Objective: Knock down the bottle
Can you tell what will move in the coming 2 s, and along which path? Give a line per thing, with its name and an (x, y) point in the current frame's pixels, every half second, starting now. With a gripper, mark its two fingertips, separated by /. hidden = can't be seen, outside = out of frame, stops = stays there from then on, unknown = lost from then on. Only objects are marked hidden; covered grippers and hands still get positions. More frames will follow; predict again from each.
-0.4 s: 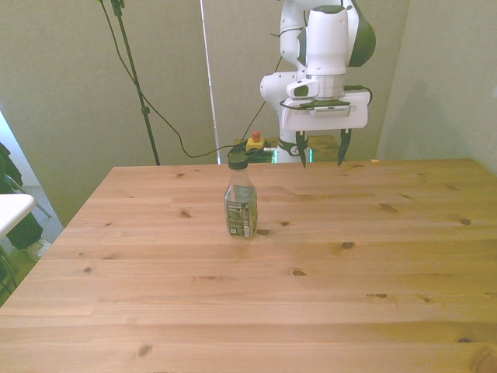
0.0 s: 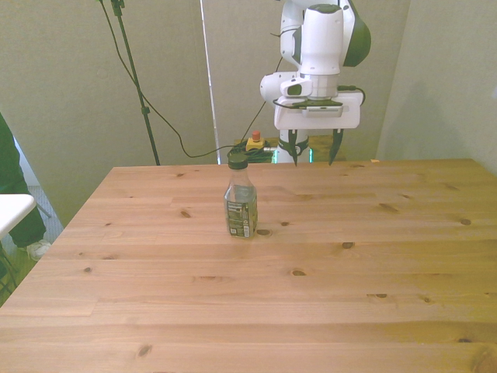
clear plastic bottle with green cap: (241, 200) (241, 200) (241, 200) (236, 209) (233, 214)
robot gripper: (296, 166)/(330, 165) (259, 154)/(284, 156) (240, 162)/(252, 164) (242, 192)/(248, 192) (244, 209)/(246, 209)

